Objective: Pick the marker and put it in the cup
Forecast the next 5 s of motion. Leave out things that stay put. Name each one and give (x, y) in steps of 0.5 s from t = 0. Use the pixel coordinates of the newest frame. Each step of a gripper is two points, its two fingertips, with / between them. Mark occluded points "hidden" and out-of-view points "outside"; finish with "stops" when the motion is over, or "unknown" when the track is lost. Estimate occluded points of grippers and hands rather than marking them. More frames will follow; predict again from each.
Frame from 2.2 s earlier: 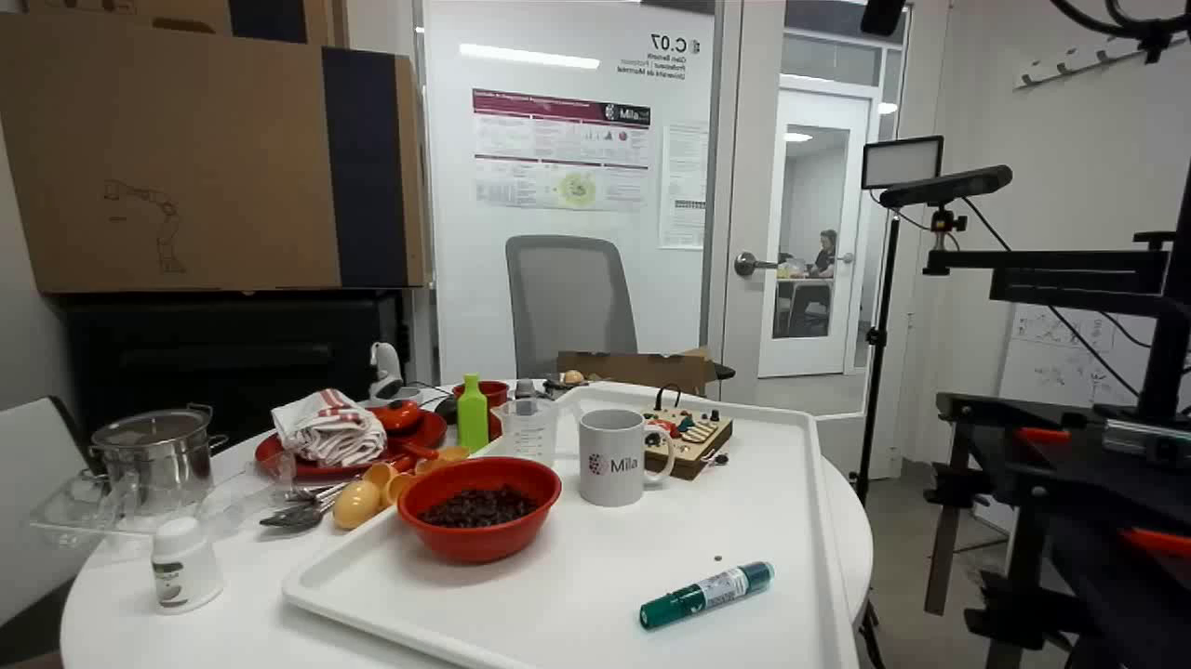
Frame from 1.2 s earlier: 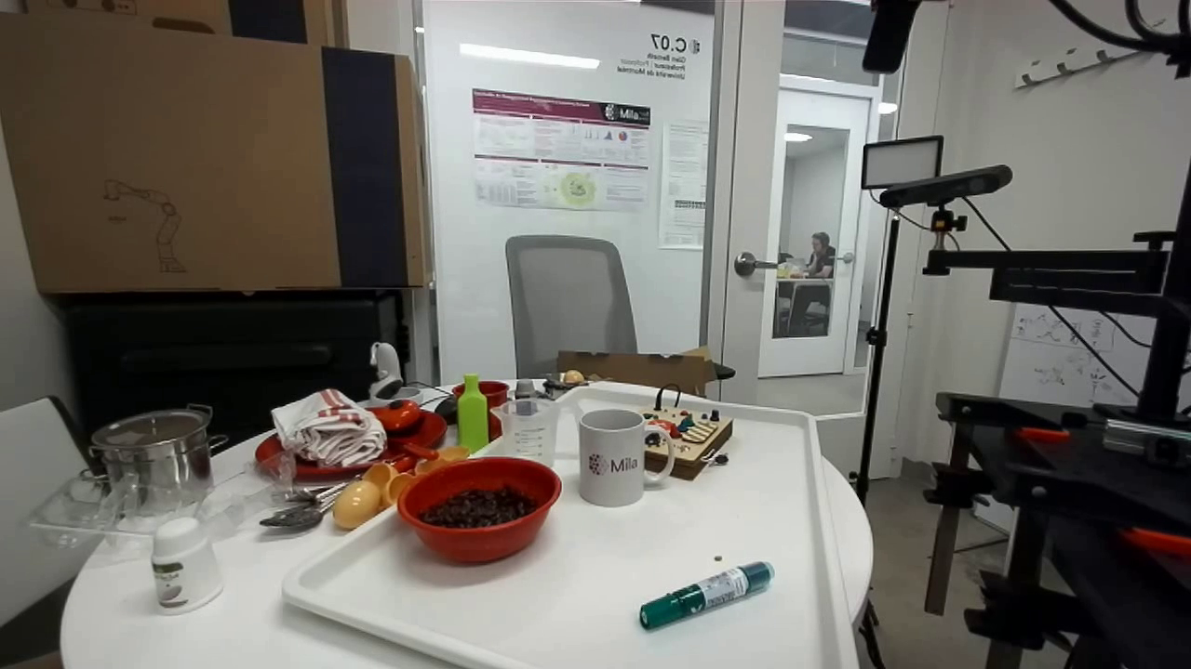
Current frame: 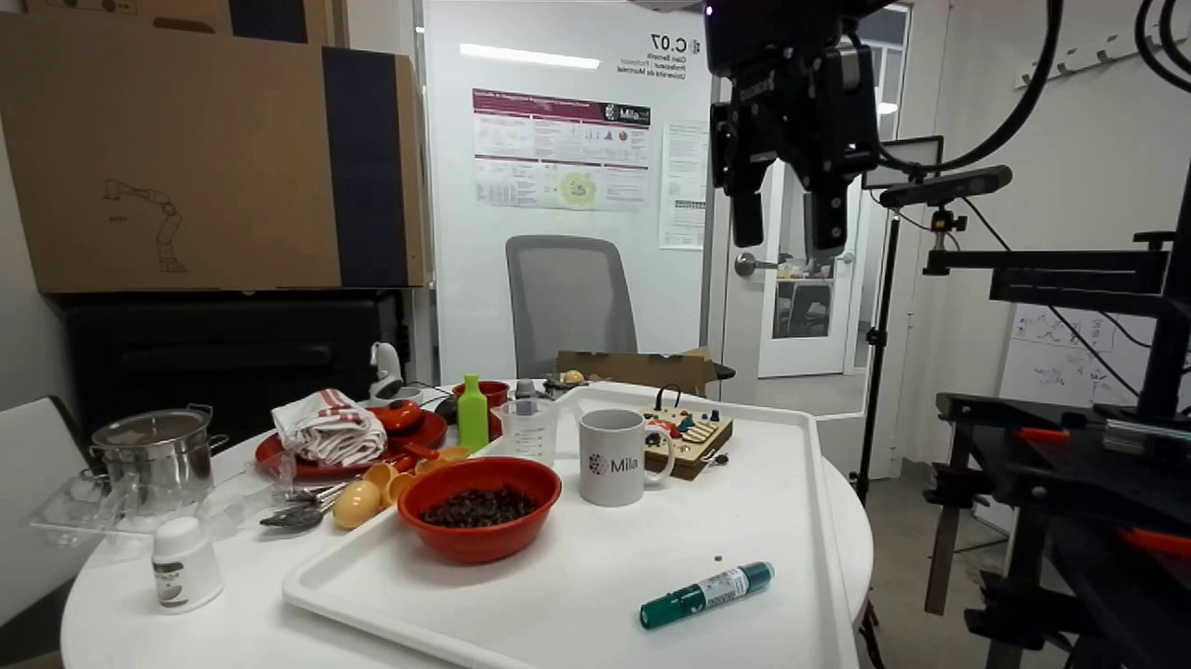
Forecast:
gripper: (745, 245)/(815, 259) (730, 274)/(800, 293) (744, 383)/(815, 422) (758, 446)/(825, 494) (737, 447)/(799, 496) (675, 500)/(744, 556) (670, 561)/(744, 620) (662, 557)/(734, 616) (665, 550)/(732, 606) (689, 528)/(744, 568) (691, 520)/(753, 554)

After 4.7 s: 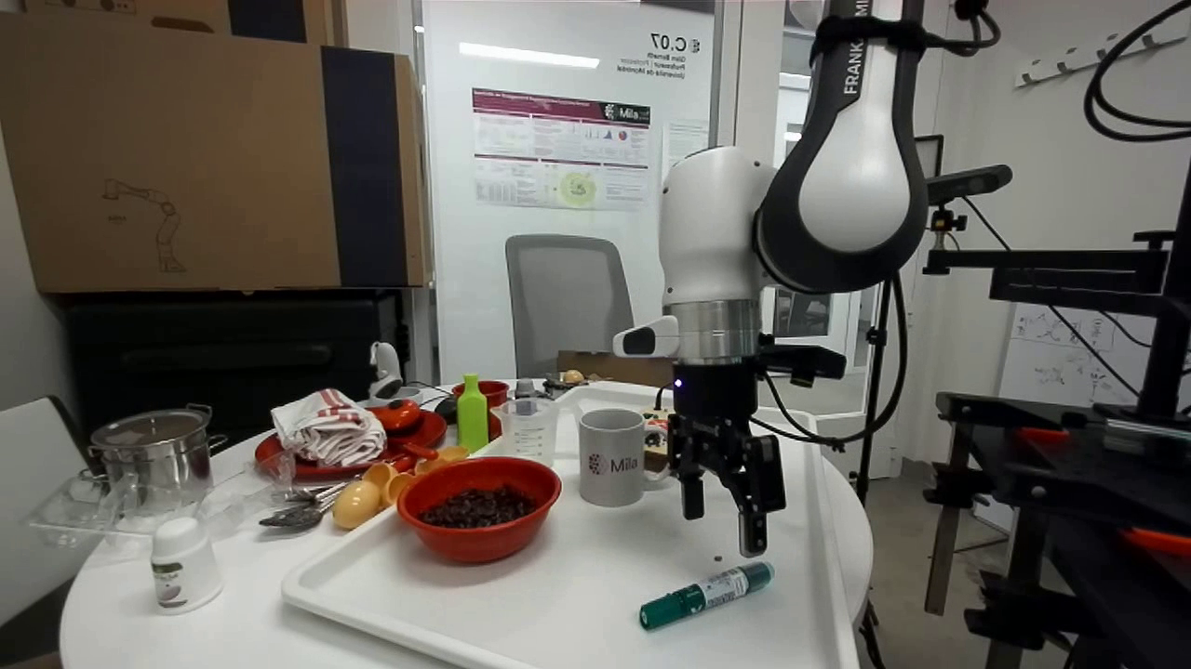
green marker: (705, 595) (705, 595) (705, 595) (705, 595) (705, 595) (705, 595) (705, 595) (708, 595) (712, 596) (698, 582) (664, 507)
gripper: (694, 521)/(749, 557) (686, 525)/(754, 559) (662, 538)/(739, 575) (632, 553)/(715, 596) (613, 575)/(677, 632) (609, 572)/(659, 637) (629, 566)/(678, 628) (649, 594)/(695, 647) (661, 609)/(674, 625) (655, 602)/(667, 617) (610, 504)/(618, 514)

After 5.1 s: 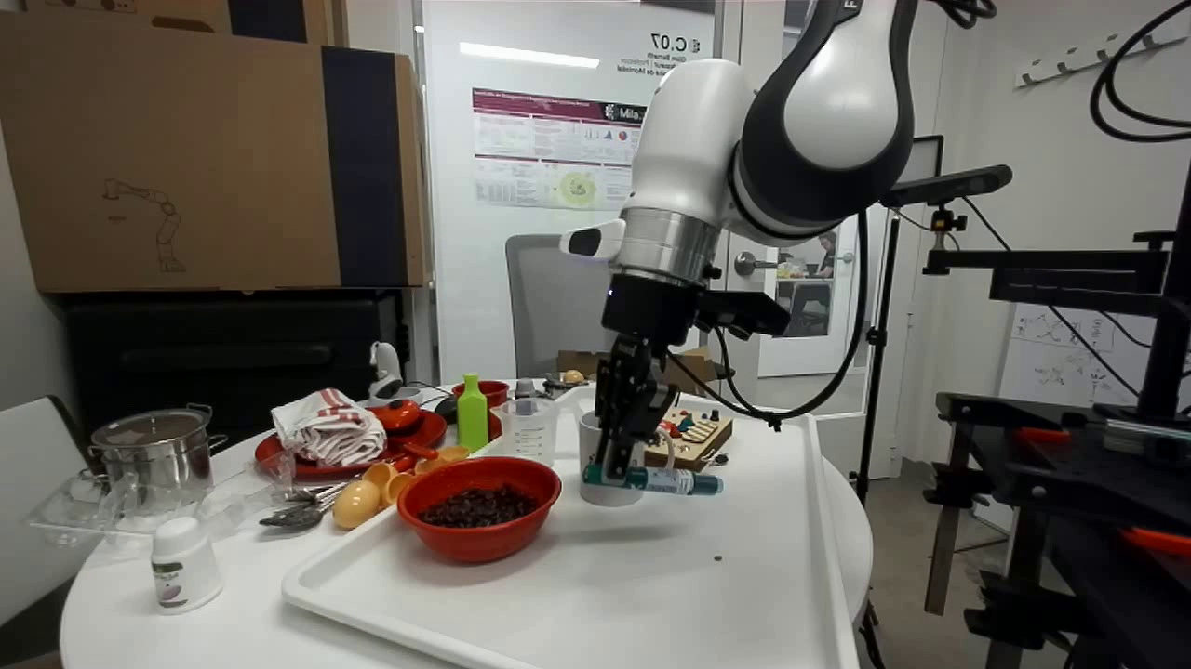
green marker: (653, 479) (610, 415) (589, 377) (571, 341) (574, 349) (579, 361) (583, 370) (586, 382) (595, 415) (603, 446) (603, 446)
gripper: (602, 477)/(609, 486) (566, 400)/(568, 405) (550, 343)/(550, 347) (536, 314)/(534, 318) (544, 336)/(542, 340) (545, 340)/(543, 344) (550, 347)/(548, 351) (557, 361)/(556, 365) (564, 383)/(563, 390) (565, 367)/(564, 381) (555, 319)/(566, 341)

